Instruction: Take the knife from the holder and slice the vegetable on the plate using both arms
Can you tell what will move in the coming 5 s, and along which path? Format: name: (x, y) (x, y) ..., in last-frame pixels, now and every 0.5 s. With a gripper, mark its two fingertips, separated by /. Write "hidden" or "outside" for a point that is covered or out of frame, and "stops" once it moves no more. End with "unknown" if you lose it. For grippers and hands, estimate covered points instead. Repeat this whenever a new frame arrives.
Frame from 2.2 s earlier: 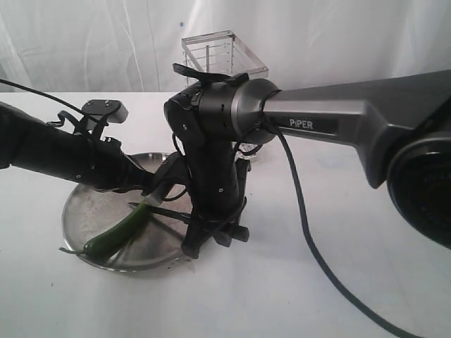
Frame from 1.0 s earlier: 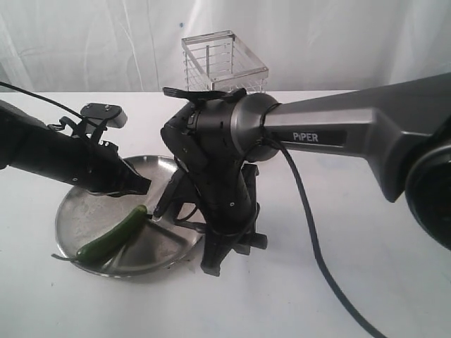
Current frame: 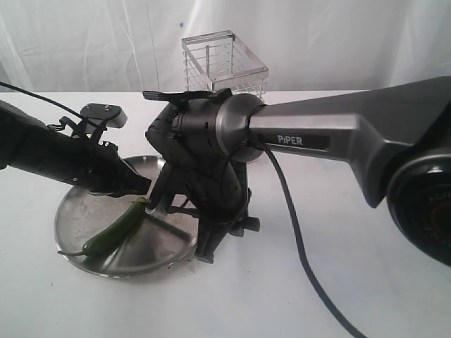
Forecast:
black knife: (187, 211) (164, 218) (162, 218) (162, 219) (163, 218) (165, 218) (167, 217) (179, 215) (173, 216) (156, 216) (146, 214)
green cucumber: (115, 231) (103, 238) (101, 239) (101, 239) (101, 238) (103, 238) (105, 238) (113, 232) (109, 234) (98, 240) (96, 242)
round steel plate: (132, 215) (125, 219) (123, 220) (123, 220) (125, 220) (129, 221) stops
robot's left gripper: (149, 188)/(151, 188) (144, 189)/(146, 189) (109, 191)/(111, 190) (119, 194)/(120, 193) (129, 205)/(131, 205) (134, 204)/(136, 203) (116, 198)/(118, 198) (117, 200)/(119, 200) (119, 199)/(121, 198) stops
robot's right gripper: (242, 236)/(245, 225) (217, 246)/(221, 236) (215, 248)/(219, 238) (215, 249)/(219, 238) (215, 248)/(220, 238) (220, 243)/(224, 232) (219, 242)/(224, 231) (246, 236)/(249, 225) (231, 250)/(235, 239) (205, 246)/(210, 235) (192, 247)/(197, 237)

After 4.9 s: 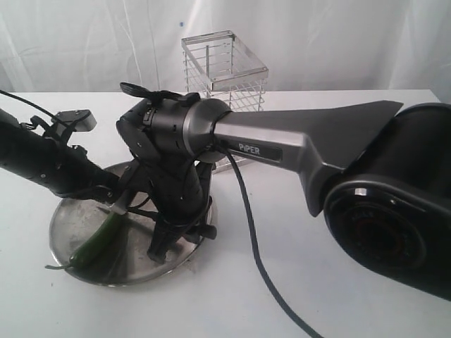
green cucumber: (96, 242) (95, 243) (101, 246) (103, 247) stops
round steel plate: (130, 223) (130, 223) (136, 225) stops
robot's left gripper: (119, 198)/(121, 197) (118, 195)/(120, 195) (116, 201)/(118, 201) (117, 218)/(119, 218) (117, 196)/(119, 196) (103, 176)/(105, 176) (103, 174)/(105, 174) (103, 175)/(105, 175) (103, 175)/(105, 175) (102, 175)/(105, 175) (105, 183)/(107, 183)
robot's right gripper: (193, 244)/(199, 234) (189, 249)/(194, 239) (191, 251)/(196, 240) (194, 252)/(199, 241) (207, 224)/(211, 214) (196, 243)/(202, 232) (204, 242)/(209, 231) (204, 242)/(209, 231) (202, 245)/(207, 234) (208, 248)/(213, 237) (209, 248)/(213, 237)

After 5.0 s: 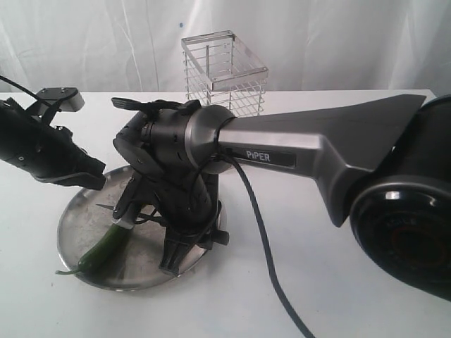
black knife: (151, 219) (153, 220) (159, 220) (162, 213) (153, 205) (146, 211) (149, 221) stops
robot's left gripper: (105, 183)/(107, 183) (111, 194)/(113, 194) (121, 218)/(123, 217) (100, 150)/(102, 151) (84, 139)/(86, 139) (80, 140)/(82, 140) (53, 106)/(75, 106) outside outside outside outside
robot's right gripper: (209, 248)/(213, 237) (209, 248)/(214, 236) (212, 245)/(216, 234) (212, 235)/(216, 224) (206, 230)/(211, 219) (192, 240)/(197, 230) (169, 240)/(189, 210) (157, 157)/(161, 154) (227, 172)/(227, 172) (288, 196)/(288, 196) (294, 191)/(294, 191)

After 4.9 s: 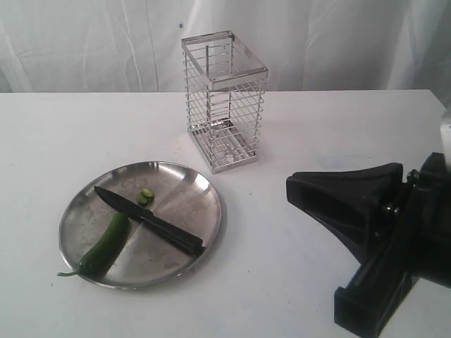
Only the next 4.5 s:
robot's right gripper: (289, 194)/(289, 194) (415, 222)/(415, 222) (436, 260)/(436, 260) stops

